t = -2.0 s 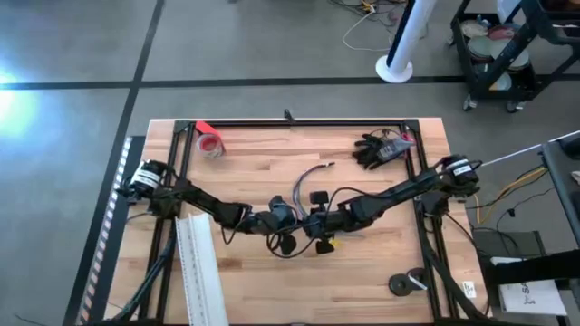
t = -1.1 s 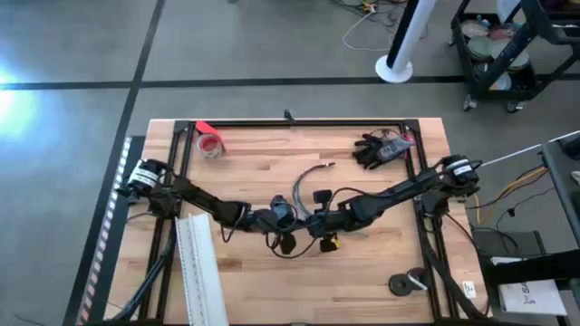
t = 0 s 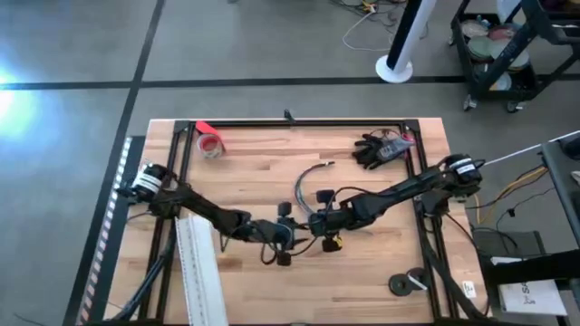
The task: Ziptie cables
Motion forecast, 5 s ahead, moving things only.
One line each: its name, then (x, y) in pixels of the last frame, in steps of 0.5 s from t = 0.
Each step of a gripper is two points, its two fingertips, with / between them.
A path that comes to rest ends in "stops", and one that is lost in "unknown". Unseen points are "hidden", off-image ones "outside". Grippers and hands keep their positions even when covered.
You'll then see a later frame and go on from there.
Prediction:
black zip tie: (294, 229) (292, 228) (292, 227) (292, 226) (292, 226) (293, 226) (292, 228) (289, 233) (286, 239) (286, 240) (286, 244)
left gripper: (308, 225)/(308, 239) (312, 224)/(312, 231) (313, 224)/(313, 226) (312, 224)/(312, 226) (311, 224)/(311, 226) (290, 216)/(290, 218) (259, 200)/(260, 201) (260, 204)/(260, 205) (265, 213)/(265, 215) (268, 214)/(268, 216) (264, 226)/(265, 229)

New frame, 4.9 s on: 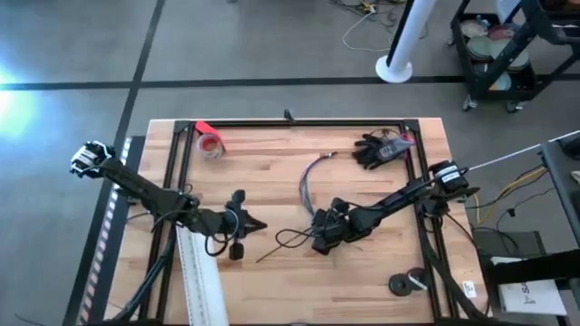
multicolored wire bundle: (310, 208) (309, 210) (309, 211) (309, 211) (309, 211) (311, 210) (321, 205) (331, 200) (341, 197) (323, 196) (286, 199)
black zip tie: (285, 244) (287, 247) (289, 249) (292, 250) (292, 250) (296, 250) (310, 245) (324, 240) (327, 238) (327, 244) (286, 253)
white slotted cable duct: (191, 273) (191, 273) (191, 273) (191, 273) (193, 272) (200, 268) (229, 249) (257, 229) (265, 226) stops
flat white duct cover: (209, 271) (209, 271) (209, 271) (209, 271) (211, 271) (215, 270) (227, 268) (239, 267) stops
left gripper: (267, 225)/(267, 226) (253, 230)/(254, 240) (226, 240)/(233, 247) (201, 248)/(213, 253) (196, 247)/(208, 250) (206, 243)/(214, 246) (240, 234)/(245, 238) (273, 225)/(275, 231) (293, 220)/(294, 228) (282, 197)/(287, 209) (258, 193)/(262, 202)
right gripper: (315, 218)/(314, 222) (314, 220)/(314, 224) (316, 220)/(315, 224) (317, 220)/(315, 224) (317, 220)/(315, 224) (320, 219)/(318, 222) (333, 212)/(331, 216) (346, 205)/(344, 209) (344, 198)/(343, 202) (324, 197)/(324, 199) (284, 198)/(284, 201)

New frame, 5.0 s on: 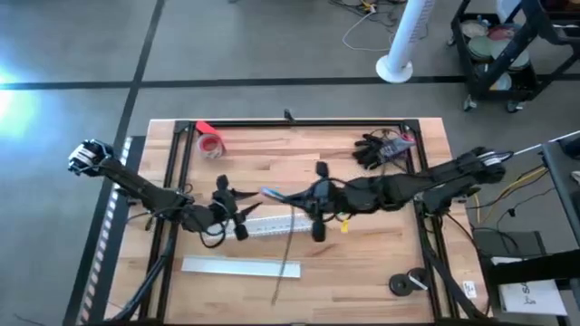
multicolored wire bundle: (286, 199) (265, 200) (266, 196) (268, 196) (268, 197) (269, 195) (271, 198) (275, 207) (272, 218) (268, 223) (267, 225)
black zip tie: (286, 253) (258, 257) (265, 255) (268, 257) (270, 259) (270, 257) (273, 253) (279, 251) (283, 258) (286, 263) (290, 261)
left gripper: (258, 193)/(262, 202) (244, 213)/(246, 220) (247, 201)/(252, 210) (251, 190)/(259, 204) (252, 185)/(259, 198) (255, 189)/(258, 197) (248, 198)/(250, 201) (230, 209)/(231, 212) (223, 221)/(224, 224) (224, 229)/(225, 231) (225, 231)/(226, 233)
right gripper: (284, 198)/(284, 201) (264, 200)/(264, 203) (265, 194)/(265, 197) (267, 195)/(267, 197) (267, 196)/(267, 198) (268, 195)/(268, 197) (278, 197)/(278, 200) (294, 208)/(293, 212) (295, 219)/(295, 223) (290, 222)/(290, 226) (290, 221)/(290, 225)

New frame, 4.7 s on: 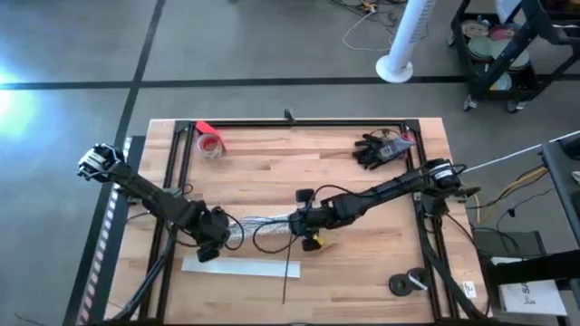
black zip tie: (287, 263) (292, 261) (297, 258) (300, 255) (300, 252) (298, 253) (295, 251) (296, 244) (299, 238) stops
left gripper: (225, 230)/(226, 233) (225, 231)/(226, 234) (225, 232)/(226, 235) (224, 232)/(225, 235) (224, 232)/(225, 235) (236, 231)/(236, 236) (249, 230)/(248, 238) (251, 228)/(251, 236) (258, 223)/(257, 231) (276, 214)/(276, 223) (298, 218)/(299, 227)
right gripper: (289, 221)/(289, 225) (290, 221)/(290, 225) (292, 221)/(292, 225) (294, 220)/(294, 225) (296, 218)/(297, 226) (296, 226)/(297, 235) (295, 233)/(296, 242) (298, 230)/(297, 237) (306, 228)/(305, 234) (314, 224)/(312, 229) (316, 232)/(314, 235)

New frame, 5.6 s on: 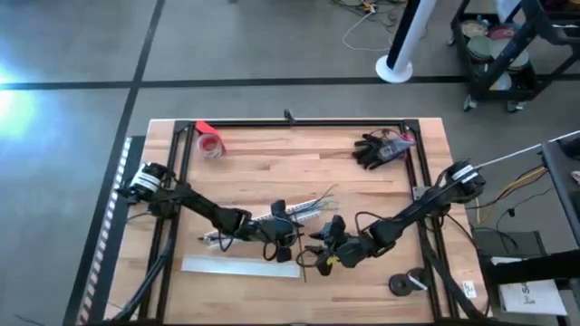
black zip tie: (301, 248) (303, 249) (303, 232) (304, 227) (304, 226) (304, 225) (304, 225) (304, 224) (306, 221) (308, 219) (309, 217)
left gripper: (304, 225)/(304, 234) (303, 224)/(303, 232) (298, 223)/(299, 227) (297, 213)/(298, 216) stops
right gripper: (308, 235)/(304, 247) (298, 233)/(295, 243) (306, 230)/(304, 235) (307, 228)/(305, 231) stops

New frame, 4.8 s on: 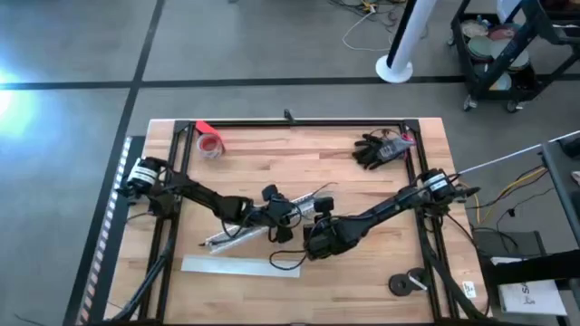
black zip tie: (309, 217) (316, 215) (318, 212) (317, 210) (315, 208) (314, 208) (313, 209) (313, 211) (313, 215) (316, 224) (315, 228)
right gripper: (308, 224)/(306, 227) (308, 224)/(306, 228) (309, 224)/(307, 227) (307, 224)/(306, 227) (305, 223)/(303, 227) (304, 222)/(302, 225) (303, 223)/(301, 226) (302, 224)/(301, 228) (301, 225)/(299, 229) (294, 221)/(295, 226) (287, 219)/(287, 224)

